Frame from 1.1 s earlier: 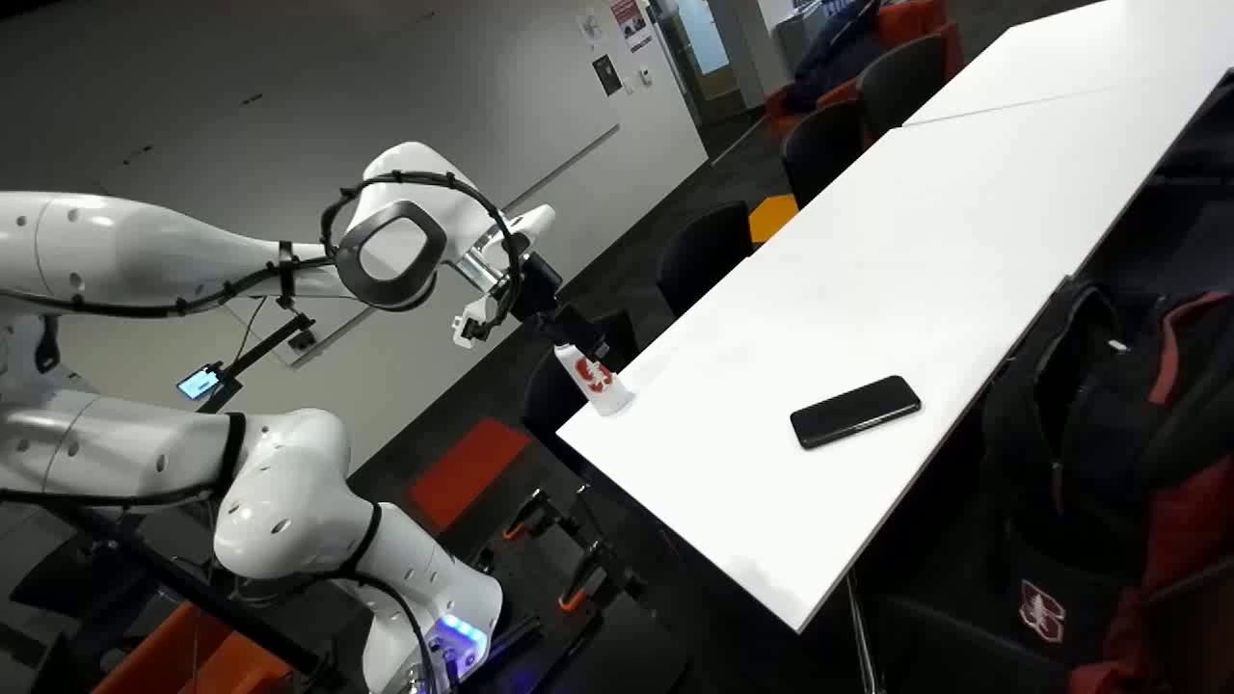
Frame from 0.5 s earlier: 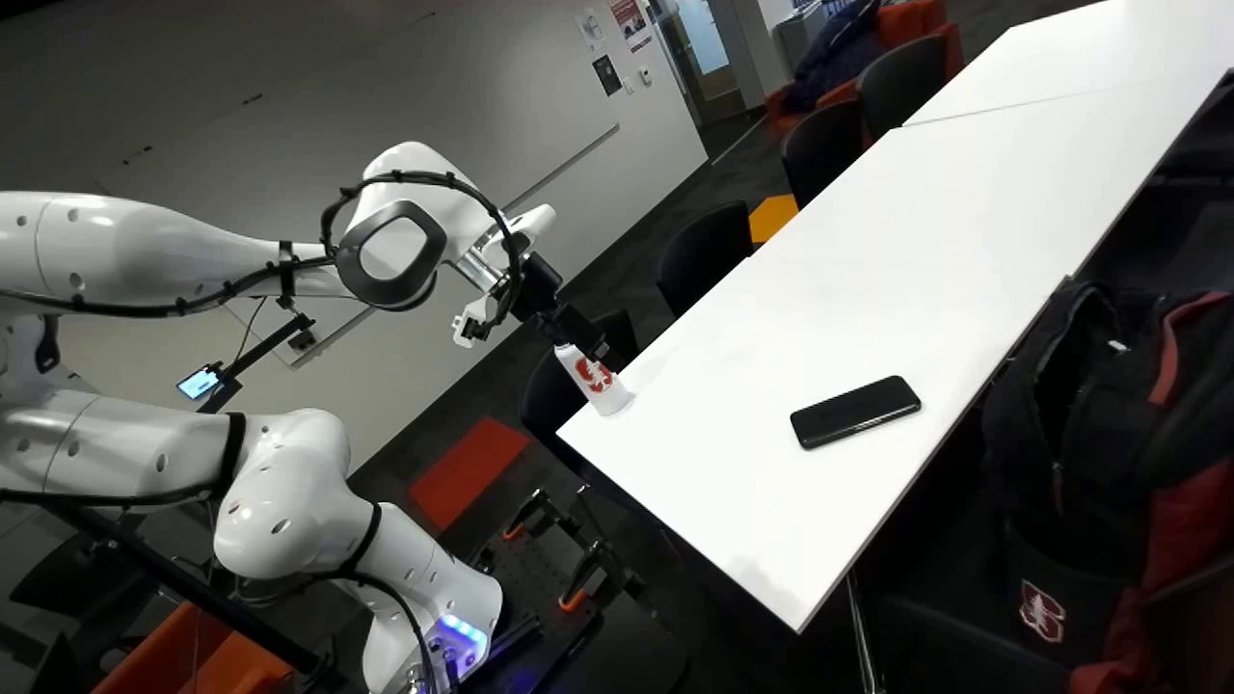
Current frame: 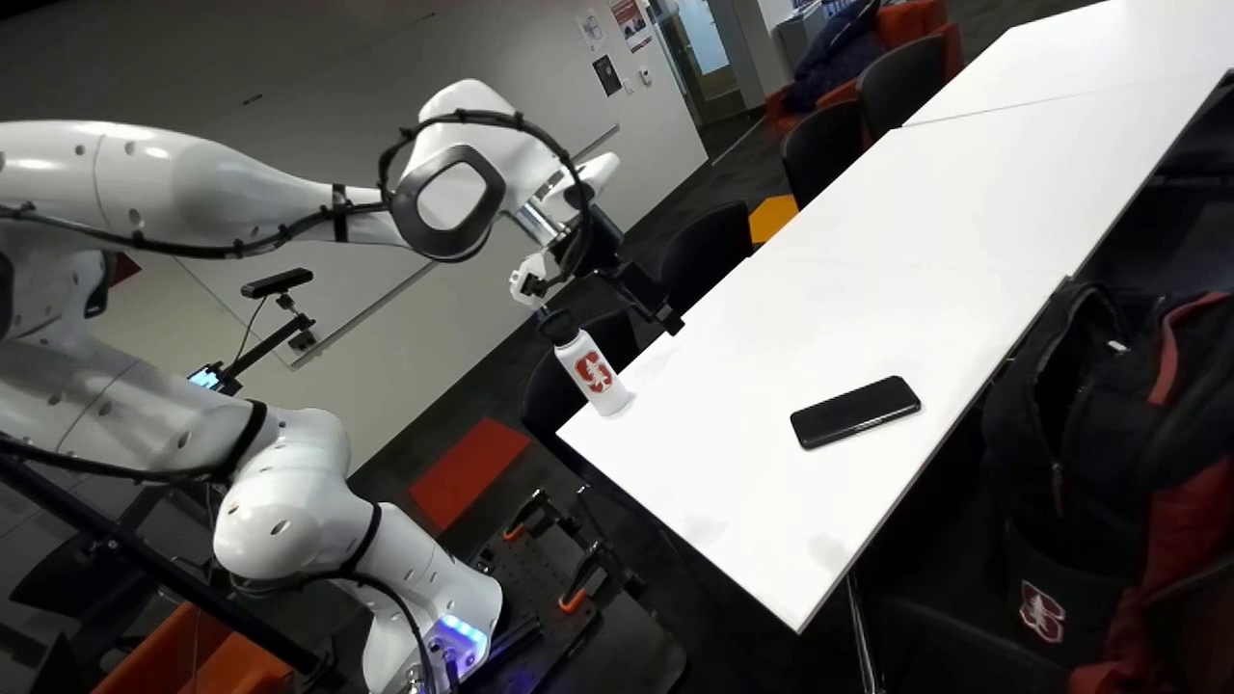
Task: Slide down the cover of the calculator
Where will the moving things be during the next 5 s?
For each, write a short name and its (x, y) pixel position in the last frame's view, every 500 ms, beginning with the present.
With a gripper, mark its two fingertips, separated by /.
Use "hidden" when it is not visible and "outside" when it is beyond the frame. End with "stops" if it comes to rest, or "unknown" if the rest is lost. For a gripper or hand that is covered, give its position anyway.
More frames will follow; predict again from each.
black calculator cover: (854, 413) (854, 413) (854, 413) (854, 413) (854, 413) (854, 413) (854, 413) (854, 413) (854, 413) (841, 417) (820, 425)
gripper: (679, 326)/(655, 317) (771, 334)/(730, 322) (780, 335)/(738, 322) (814, 338)/(777, 318) (854, 366)/(825, 341) (876, 382)/(848, 354) (884, 395)/(858, 366) (887, 409)/(862, 379) (888, 414)/(864, 387) (880, 400)/(869, 388) (850, 398)/(850, 397)

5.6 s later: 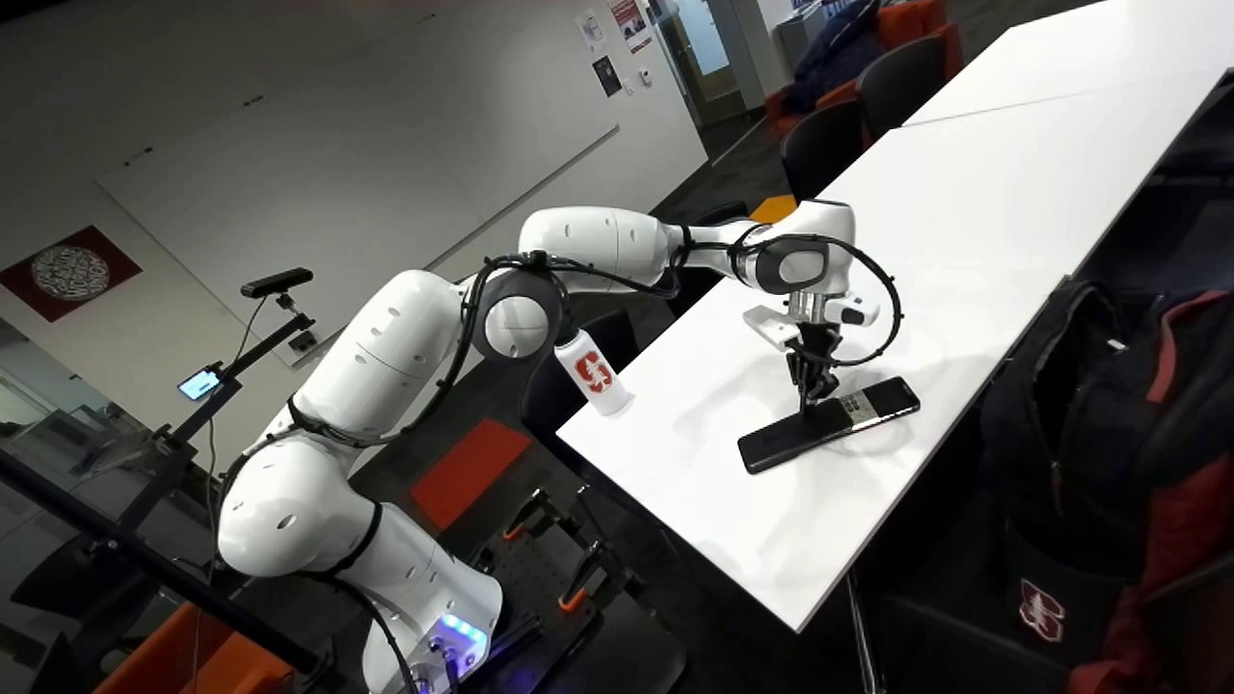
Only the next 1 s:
gripper: (808, 414)/(808, 414) (822, 387)/(821, 387) (822, 344)/(822, 344)

